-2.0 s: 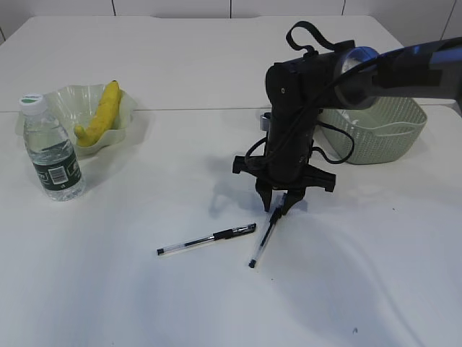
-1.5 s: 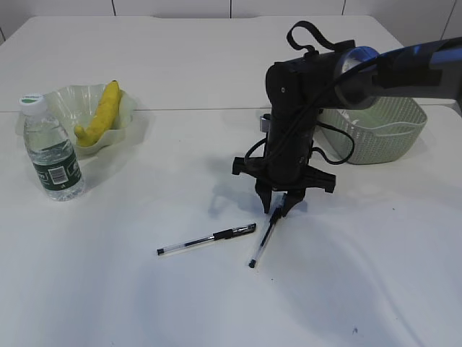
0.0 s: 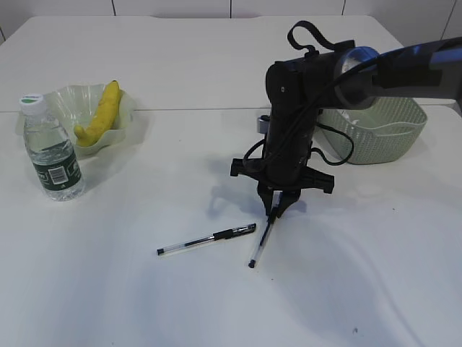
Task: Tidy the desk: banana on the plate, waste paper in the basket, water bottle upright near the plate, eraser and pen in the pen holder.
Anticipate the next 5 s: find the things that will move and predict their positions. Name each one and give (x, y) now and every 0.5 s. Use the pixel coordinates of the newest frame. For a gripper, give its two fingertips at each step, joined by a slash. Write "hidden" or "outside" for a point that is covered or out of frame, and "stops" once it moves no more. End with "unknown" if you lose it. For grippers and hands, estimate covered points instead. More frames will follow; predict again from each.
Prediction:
clear pen with black cap: (266, 231) (270, 231) (273, 231) (273, 230) (276, 227) stops
robot's right gripper: (269, 211)/(277, 213) (273, 211)/(280, 212) (272, 210)/(284, 211) (271, 209)/(285, 211) (281, 207)/(294, 208) (279, 207)/(293, 209) (278, 206)/(292, 208) (279, 204)/(293, 207) (284, 202)/(297, 205) (284, 202)/(297, 205) (283, 205)/(297, 209)

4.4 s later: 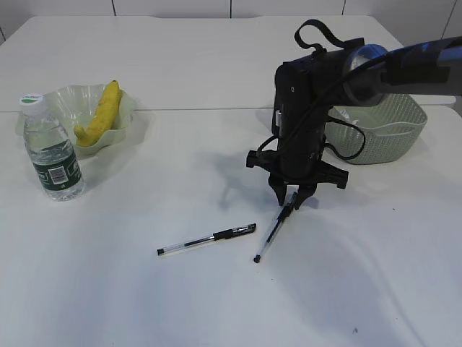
clear pen with black cap: (276, 227) (276, 227) (277, 228) (279, 227) (277, 189) (272, 128) (269, 69) (282, 25) (295, 25) (294, 58) (298, 86)
robot's right gripper: (284, 201)/(297, 204) (284, 205)/(297, 209) (281, 207)/(294, 210) (284, 208)/(290, 210) (275, 183)/(282, 184) (273, 117)/(279, 118) (268, 38)/(275, 38) outside outside (295, 28)/(300, 28) (299, 43)/(304, 42)

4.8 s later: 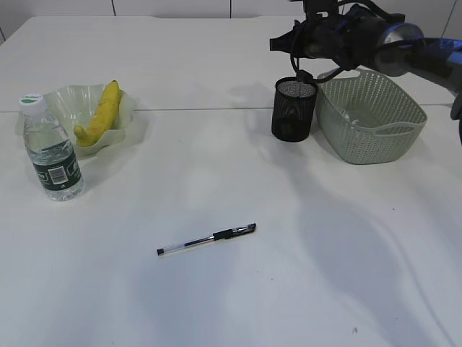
clear pen with black cap: (297, 82) (298, 89) (297, 91) (296, 93) stops
robot's right gripper: (299, 40)/(304, 40) (299, 50)/(305, 49) (297, 51)/(302, 50) (297, 52)/(302, 51) (295, 52)/(304, 51) (294, 53)/(304, 52) (301, 11)/(312, 10) outside outside outside outside

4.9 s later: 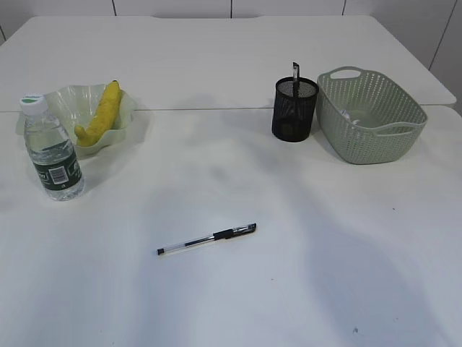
robot's left gripper: outside (73, 130)/(82, 139) (118, 173)/(126, 190) (136, 206)/(143, 222) (178, 231)/(182, 249) (168, 237)/(171, 256) (172, 228)/(175, 248) (173, 229)/(177, 247) (178, 238)/(182, 255) stops
robot's right gripper: outside outside (283, 60)/(291, 56) stops

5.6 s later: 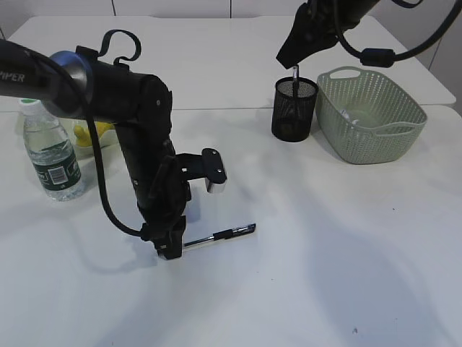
clear pen with black cap: (207, 239) (207, 239) (207, 239) (209, 240) (215, 241) (217, 241) (225, 231) (234, 202) (235, 163) (229, 135) (232, 80)
robot's left gripper: (171, 238)/(173, 255) (173, 242)/(173, 260) (173, 245)/(174, 259) (174, 246)/(174, 256) (181, 251)/(181, 255) (183, 251)/(183, 255) (192, 237)/(193, 241) (206, 204)/(207, 207) (203, 167)/(204, 170) (196, 142)/(197, 145) (196, 91)/(198, 94)
robot's right gripper: (284, 62)/(289, 56) (284, 62)/(289, 56) (284, 62)/(289, 56) (284, 62)/(289, 56) (284, 62)/(289, 56) (284, 62)/(289, 56) (284, 62)/(289, 56) (283, 47)/(289, 41) outside outside outside

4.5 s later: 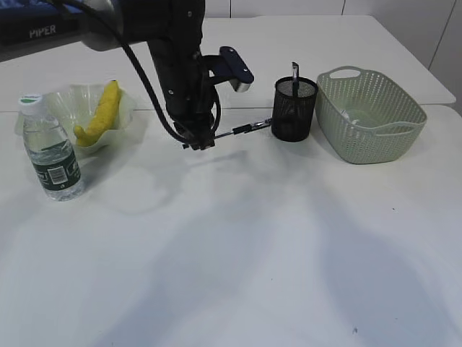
clear pen with black cap: (229, 134) (232, 80) hidden hidden hidden hidden hidden hidden hidden hidden hidden
robot's left gripper: (196, 141)/(197, 144) (195, 89)/(198, 92) (176, 29)/(179, 32) outside outside outside outside outside outside stops

